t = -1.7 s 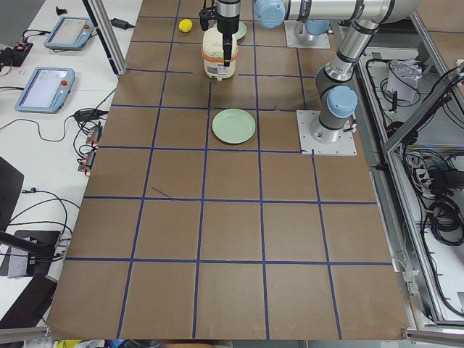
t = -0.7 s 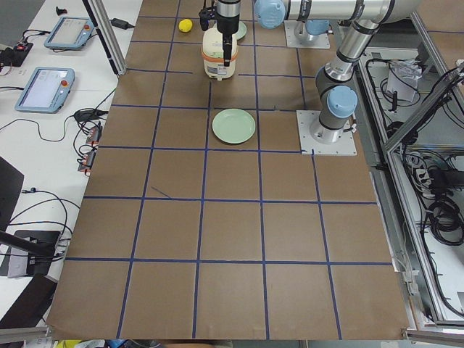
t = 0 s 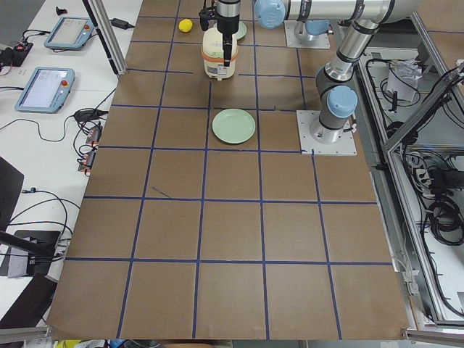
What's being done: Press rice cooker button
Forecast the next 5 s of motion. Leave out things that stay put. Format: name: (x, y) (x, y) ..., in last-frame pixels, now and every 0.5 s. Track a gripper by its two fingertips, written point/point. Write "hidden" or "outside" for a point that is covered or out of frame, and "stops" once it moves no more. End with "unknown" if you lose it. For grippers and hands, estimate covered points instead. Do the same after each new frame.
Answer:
robot's right gripper: outside outside (220, 5)/(220, 5) (219, 11)/(219, 11) (218, 18)/(218, 18) (218, 20)/(218, 20) (219, 23)/(219, 23) (220, 25)/(220, 25) stops

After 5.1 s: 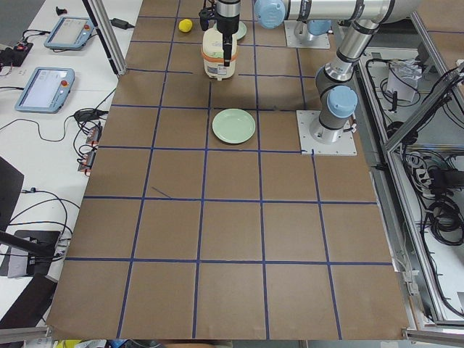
robot's right gripper: (218, 28)/(218, 28) (217, 29)/(217, 29) (216, 28)/(216, 28) (216, 28)/(216, 28) (216, 29)/(216, 29) (217, 29)/(216, 29) (217, 29)/(216, 29) (217, 28)/(217, 28) (223, 17)/(223, 17) outside outside

